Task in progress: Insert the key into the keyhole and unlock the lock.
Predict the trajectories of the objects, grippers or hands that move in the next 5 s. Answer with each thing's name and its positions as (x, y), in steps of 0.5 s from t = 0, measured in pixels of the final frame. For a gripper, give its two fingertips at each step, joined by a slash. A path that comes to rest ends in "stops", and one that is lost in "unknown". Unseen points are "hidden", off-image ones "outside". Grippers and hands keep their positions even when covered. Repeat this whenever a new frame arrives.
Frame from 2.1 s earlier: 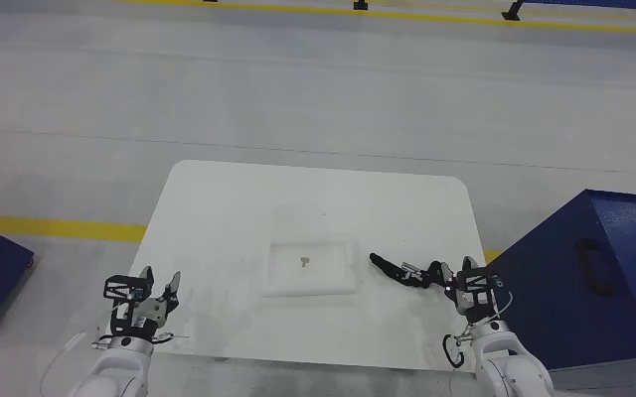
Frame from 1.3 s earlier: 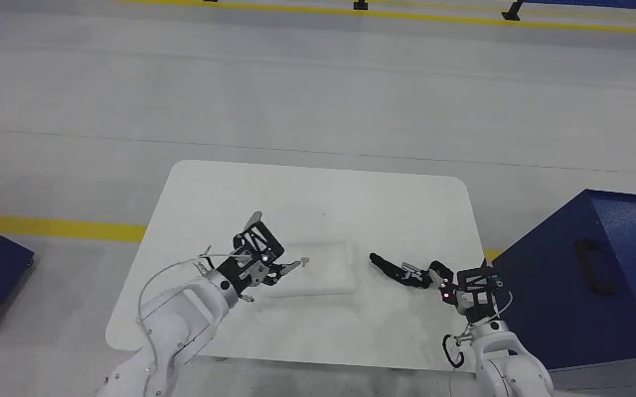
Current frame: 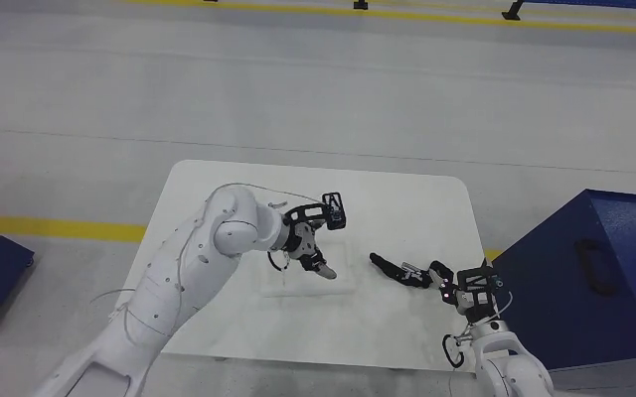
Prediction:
small metal key: hidden (305, 261) hidden hidden hidden hidden (305, 262) (304, 257) (300, 252) (309, 240) (330, 223)
white foam tray: (308, 268) (308, 268) (308, 268) (308, 268) (308, 268) (308, 268) (309, 267) (310, 262) (307, 256) (300, 254) (294, 254)
robot's left gripper: (324, 224)/(336, 279) (311, 233)/(326, 280) (304, 234)/(319, 278) (299, 244)/(311, 280) (305, 252)/(311, 272) (307, 255)/(312, 270) (308, 263)/(308, 263) (308, 252)/(308, 252) (314, 246)/(314, 247) (298, 242)/(298, 242) (323, 221)/(324, 221)

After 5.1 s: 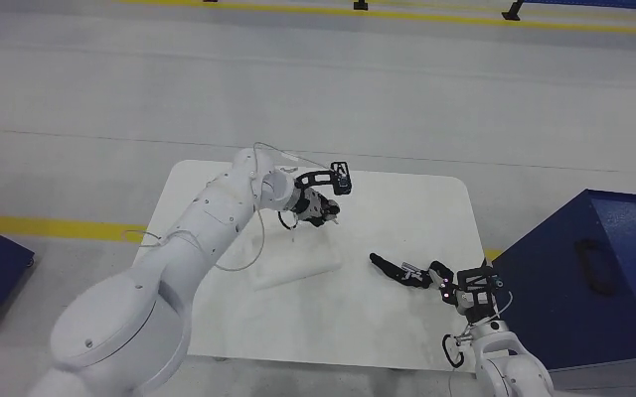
small metal key: (334, 219) (356, 223) (361, 223) stops
robot's left gripper: (336, 217)/(336, 217) (356, 220)/(356, 221) (365, 215)/(365, 216) (358, 218)/(358, 219) stops
robot's right gripper: (427, 271)/(486, 261) (427, 271)/(486, 261) (430, 268)/(489, 259) (446, 271)/(482, 239) (440, 268)/(473, 237) (410, 273)/(426, 238) (414, 289)/(422, 259) (407, 288)/(414, 263) (404, 285)/(409, 268) (402, 283)/(405, 273) (398, 276)/(399, 272)

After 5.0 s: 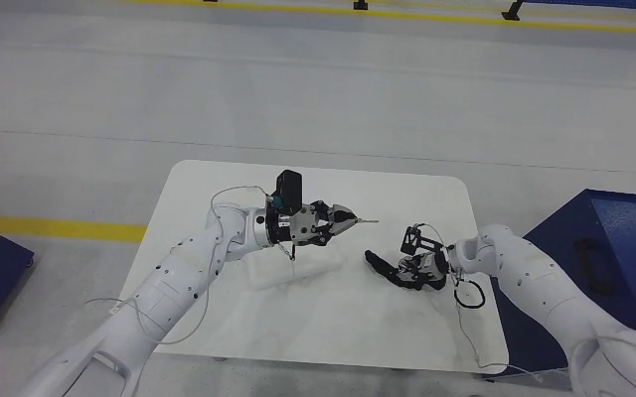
small metal key: (366, 221) (366, 221) (366, 221) (366, 221) (366, 221) (388, 245) (400, 262) (403, 258) (401, 284) (395, 292) (391, 297)
black sleeved chain lock: (407, 273) (413, 264) (427, 257) (438, 261) (448, 269) (440, 270) (421, 303) (413, 320) (406, 325) (403, 327) (401, 330)
robot's left gripper: (358, 218)/(358, 219) (358, 218)/(358, 219) (358, 218)/(358, 219) (358, 218)/(358, 219) (358, 218)/(358, 219) (382, 243)/(382, 244) (397, 264)/(397, 264) (400, 260)/(400, 261) (403, 289)/(403, 289) (394, 294)/(393, 294) (388, 299)/(388, 300)
robot's right gripper: (398, 276)/(399, 272) (402, 244)/(404, 240) (427, 235)/(427, 230) (435, 218)/(436, 211) (451, 245)/(451, 236) (444, 270)/(443, 260) (423, 289)/(421, 280) (409, 310)/(407, 301) (396, 312)/(394, 304) (392, 316)/(390, 309) (392, 320)/(391, 312)

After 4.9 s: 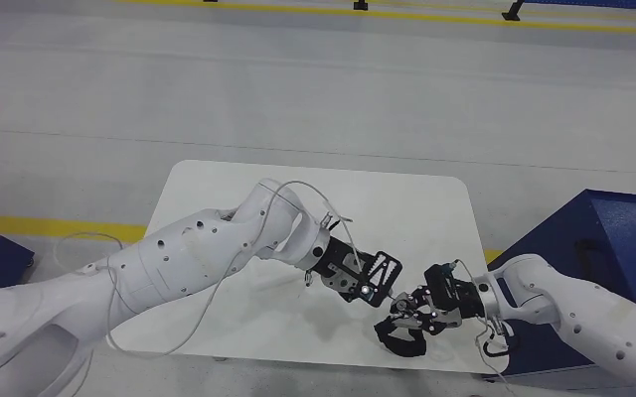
small metal key: (391, 296) (391, 302) (393, 301) (393, 301) (393, 302) (393, 304) (390, 308) (393, 305) (399, 304) (399, 305) hidden
black sleeved chain lock: (401, 330) (401, 332) (401, 335) (402, 335) (402, 335) (402, 336) (402, 335) (412, 316) (421, 296) (412, 301) (410, 299)
robot's left gripper: (388, 296)/(388, 297) (388, 300)/(387, 301) (390, 301)/(390, 302) (388, 311)/(388, 311) (389, 305)/(389, 306) (398, 304)/(397, 304) (387, 313)/(387, 314) (393, 300)/(392, 300) (398, 312)/(397, 312) stops
robot's right gripper: (392, 321)/(390, 313) (393, 326)/(391, 318) (392, 331)/(391, 323) (394, 329)/(392, 321) (393, 325)/(392, 317) (392, 333)/(390, 326) (390, 327)/(389, 320) (405, 295)/(404, 289) (409, 269)/(410, 264) (389, 297)/(390, 292) (385, 297)/(387, 287)

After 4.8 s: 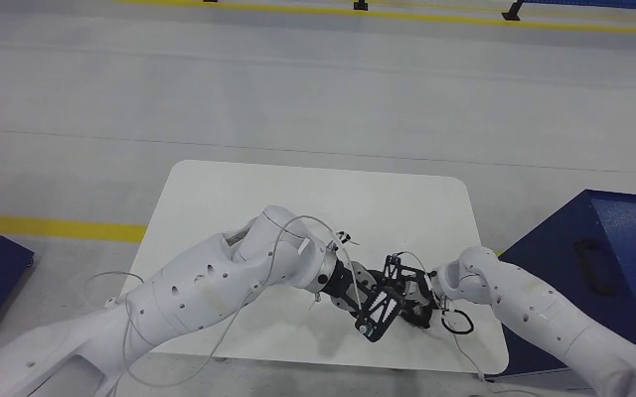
small metal key: hidden hidden hidden hidden hidden hidden hidden hidden (400, 306) (396, 302) (389, 298)
black sleeved chain lock: (410, 301) (410, 297) (411, 297) (411, 298) (411, 299) (410, 298) (409, 293) (409, 281) (409, 268) (402, 275) (394, 285)
robot's left gripper: (399, 311)/(398, 312) (400, 312)/(399, 313) (400, 312)/(400, 313) (400, 312)/(399, 313) (399, 313)/(398, 313) (397, 313)/(397, 313) (397, 313)/(396, 314) (399, 311)/(398, 311) (398, 307)/(398, 307) (389, 263)/(389, 263) (382, 268)/(382, 269)
robot's right gripper: (386, 301)/(387, 295) (391, 291)/(392, 288) (391, 296)/(392, 290) (398, 303)/(400, 287) (397, 309)/(400, 296) (398, 303)/(399, 301) (396, 287)/(396, 285) (392, 259)/(393, 256) (410, 249)/(411, 246) (399, 276)/(399, 272) (407, 277)/(406, 273)

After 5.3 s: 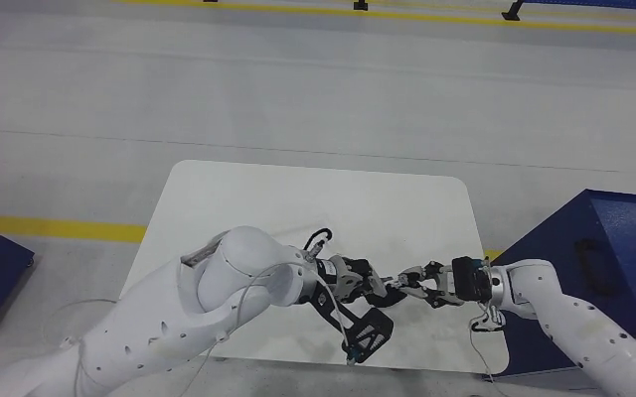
small metal key: (386, 295) (390, 295) (395, 296) (396, 296) (396, 297) (396, 296) (399, 293) (396, 283) (396, 273) (399, 266) (402, 267)
robot's left gripper: (384, 284)/(383, 284) (391, 287)/(390, 288) (393, 290)/(393, 291) (393, 291)/(392, 291) (393, 291)/(393, 291) (393, 292)/(393, 292) (396, 292)/(395, 293) (418, 239)/(378, 288) (407, 199)/(399, 247) (413, 236)/(413, 237) (419, 239)/(419, 240)

